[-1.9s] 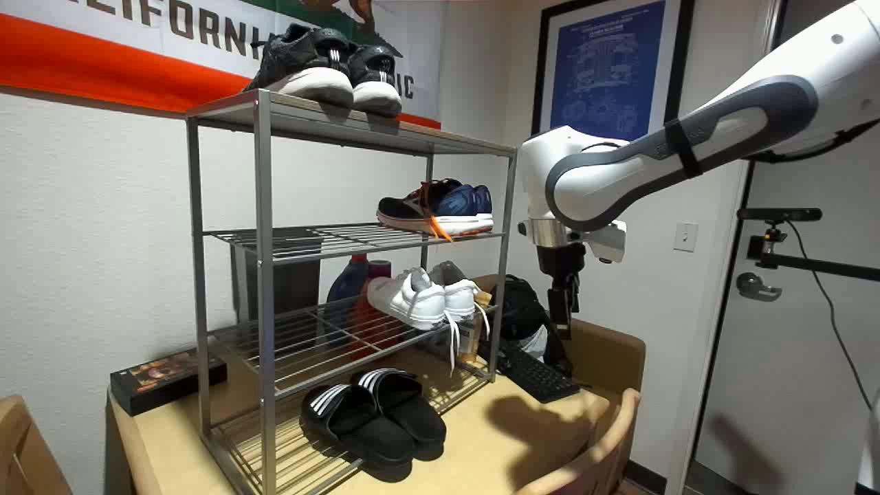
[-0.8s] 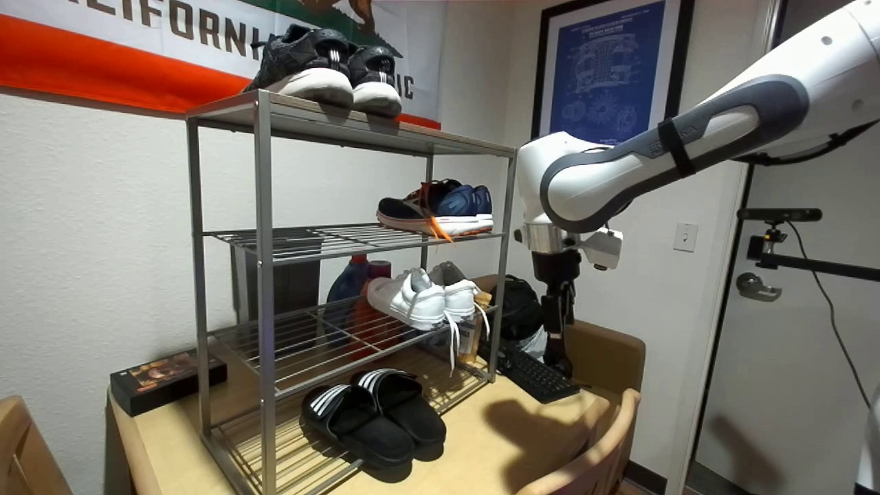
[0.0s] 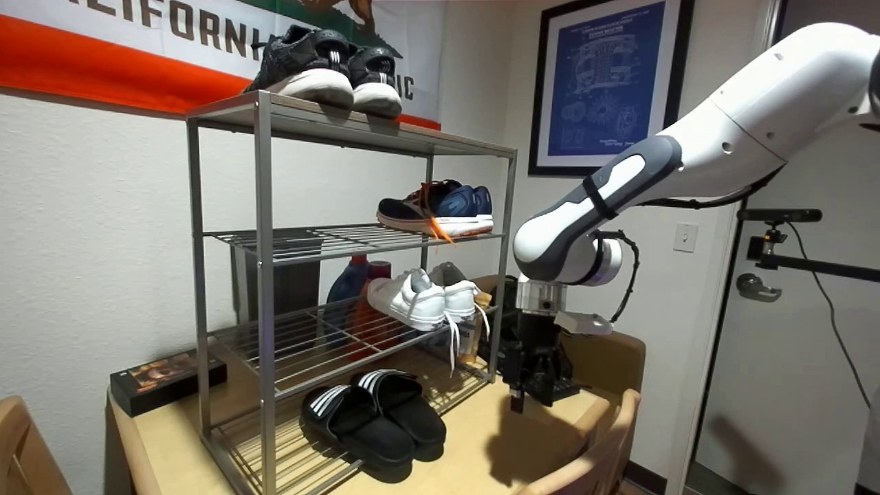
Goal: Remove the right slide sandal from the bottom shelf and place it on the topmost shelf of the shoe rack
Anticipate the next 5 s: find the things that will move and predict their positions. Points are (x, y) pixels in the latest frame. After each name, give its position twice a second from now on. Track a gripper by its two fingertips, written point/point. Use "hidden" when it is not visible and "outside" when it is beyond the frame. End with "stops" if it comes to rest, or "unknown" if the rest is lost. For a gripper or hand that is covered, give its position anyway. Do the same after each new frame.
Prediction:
gripper: (544, 404)/(517, 411) (545, 413)/(515, 413) (509, 415)/(475, 398) (488, 414)/(454, 389) (484, 421)/(450, 399) (478, 433)/(443, 415) (464, 427)/(429, 407) (459, 433)/(425, 412) (441, 439)/(409, 414) (435, 439)/(411, 420) (427, 430)/(417, 422)

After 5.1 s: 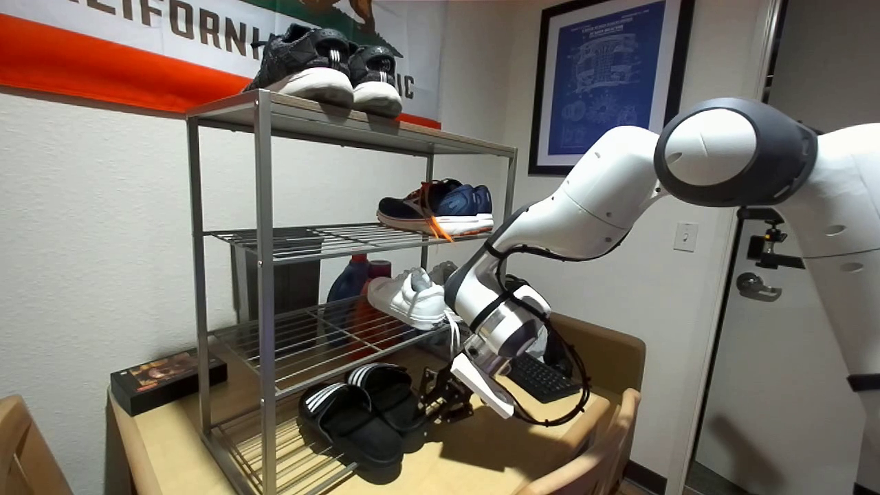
black slide sandal with white stripes: (389, 399) (396, 397) (414, 408) (436, 426) (447, 424) (440, 407) (435, 396) (431, 393) (426, 391) (419, 385) (431, 379)
gripper: (426, 427)/(417, 420) (436, 418)/(427, 411) (458, 434)/(449, 427) (490, 453)/(480, 448) (505, 446)/(495, 440) (494, 415)/(486, 409) (485, 394)/(477, 387) (479, 386)/(472, 380) (475, 380)/(467, 374) (472, 373)/(465, 366) (479, 354)/(472, 348)

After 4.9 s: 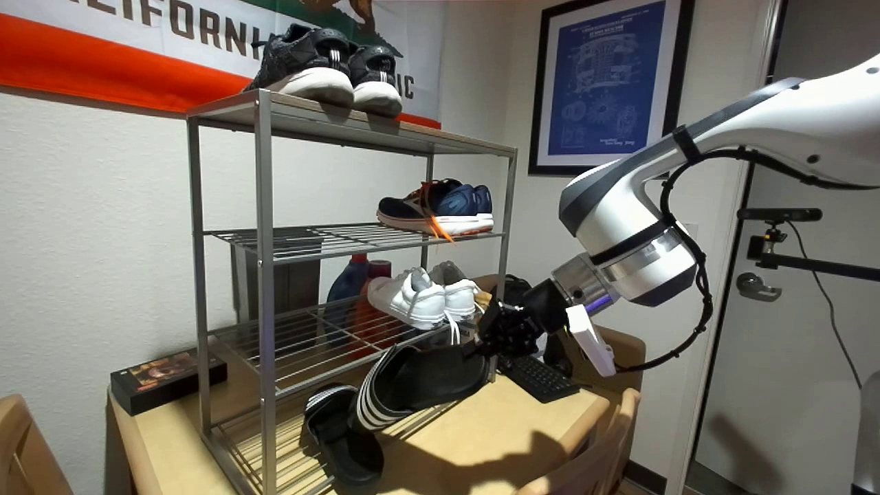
black slide sandal with white stripes: (418, 382) (466, 368) (513, 332) (514, 314) (498, 291) (486, 250) (486, 209) (488, 168) (490, 111) (485, 80) (484, 79)
gripper: (474, 361)/(467, 355) (520, 334)/(513, 330) (580, 297)/(576, 292) (571, 270)/(569, 264) (561, 251)/(561, 243) (559, 218)/(561, 207) (559, 190)/(564, 177) (566, 167)/(574, 152) (567, 131)/(576, 114) (561, 118)/(570, 101) (560, 103)/(570, 87)

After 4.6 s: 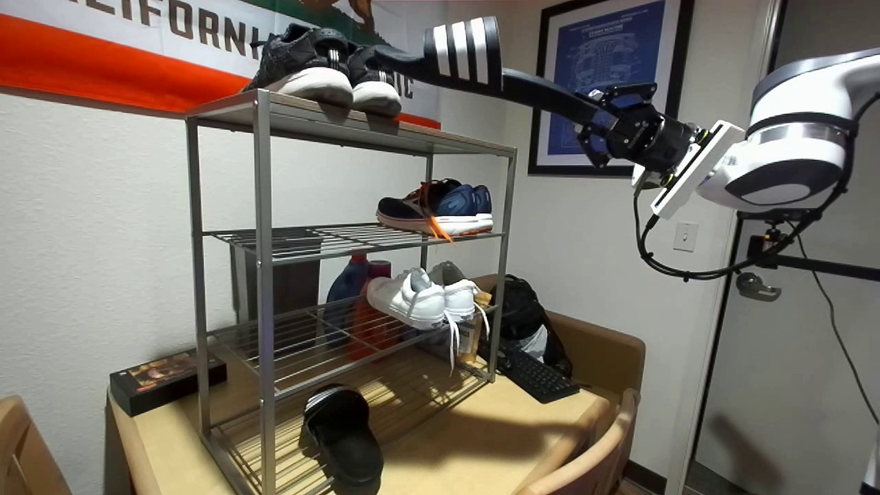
black slide sandal with white stripes: (484, 74) (483, 80) (483, 86) (476, 94) (464, 109) (452, 119) stops
gripper: (561, 115)/(570, 98) (560, 100)/(570, 84) (556, 101)/(564, 87) (527, 121)/(531, 108) (516, 126)/(520, 114) (488, 144)/(490, 132) (483, 142)/(485, 130) (494, 141)/(496, 130) (494, 143)/(496, 132) (493, 146)/(495, 131) (495, 157)/(501, 120)

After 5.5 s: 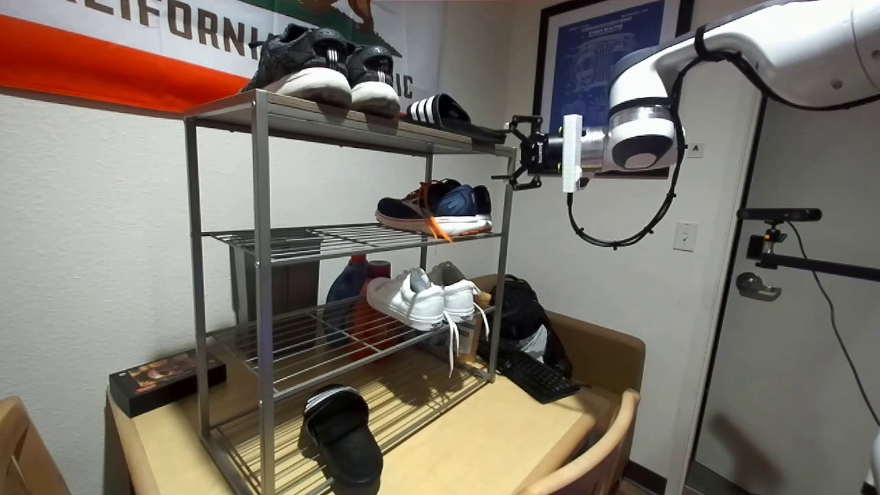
black slide sandal with white stripes: (455, 122) (480, 124) (478, 127) (478, 127) (479, 127) (482, 127) (485, 127) (487, 128) (479, 126) (472, 125) (469, 125)
gripper: (493, 178)/(492, 137) (497, 178)/(493, 135) (511, 160)/(510, 123) (516, 144)/(516, 131) (520, 137)/(520, 137) (527, 151)/(527, 151) (540, 143)/(540, 143) (541, 135)/(541, 135) (531, 120)/(531, 120) (508, 121)/(508, 121) (499, 135)/(499, 134)

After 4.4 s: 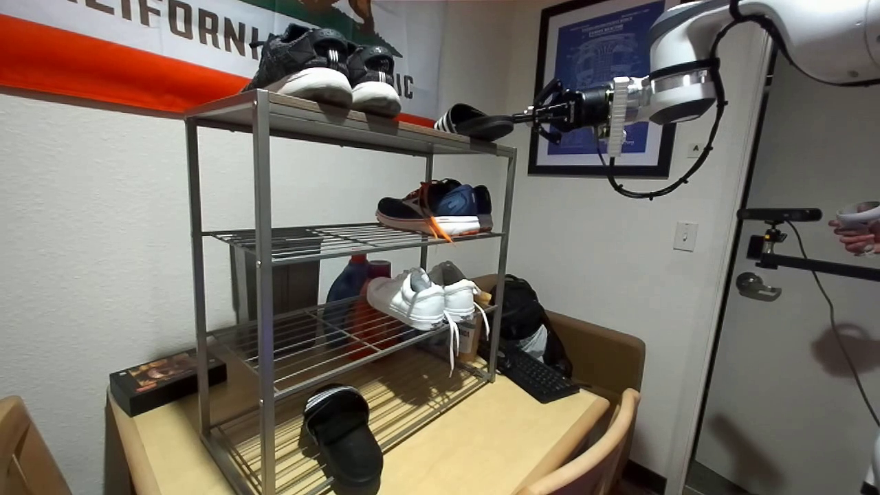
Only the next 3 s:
gripper: (514, 121)/(513, 120) (498, 130)/(498, 130) (506, 151)/(503, 139) (523, 168)/(515, 135) (538, 224)/(523, 198) (537, 272)/(518, 252) (529, 317)/(503, 304)

